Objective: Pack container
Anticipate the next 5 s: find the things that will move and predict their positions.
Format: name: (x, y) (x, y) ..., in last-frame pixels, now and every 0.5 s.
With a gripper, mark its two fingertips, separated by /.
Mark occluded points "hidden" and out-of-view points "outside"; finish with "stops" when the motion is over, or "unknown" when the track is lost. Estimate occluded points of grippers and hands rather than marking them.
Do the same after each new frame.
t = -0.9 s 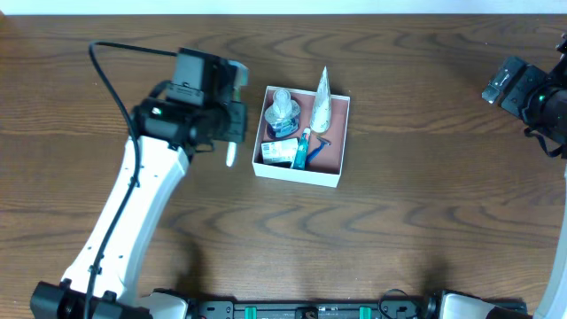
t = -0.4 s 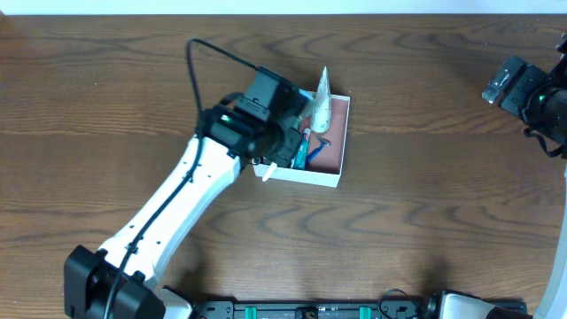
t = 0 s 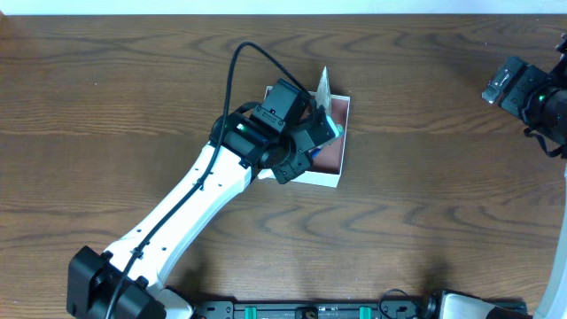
white and green toothbrush: (300, 152) (310, 140) (306, 136) stops
robot's left gripper: (300, 154)/(301, 156) (306, 140)/(311, 157) (275, 99)/(301, 140) (150, 118)/(208, 124) (142, 152)/(200, 158) (114, 148)/(173, 144) (140, 187)/(189, 182) (151, 199)/(197, 194) stops

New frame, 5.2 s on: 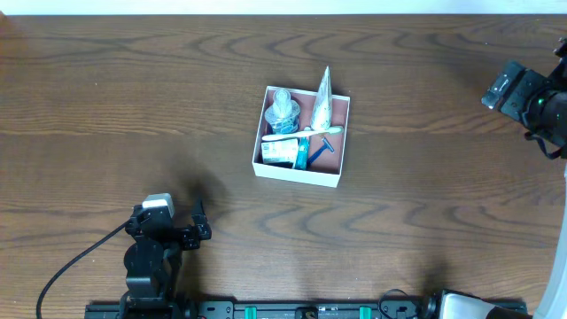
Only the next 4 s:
robot's right gripper: (493, 85)/(543, 113) (473, 72)/(533, 77) (434, 168)/(483, 171) (418, 196)/(464, 198) stops

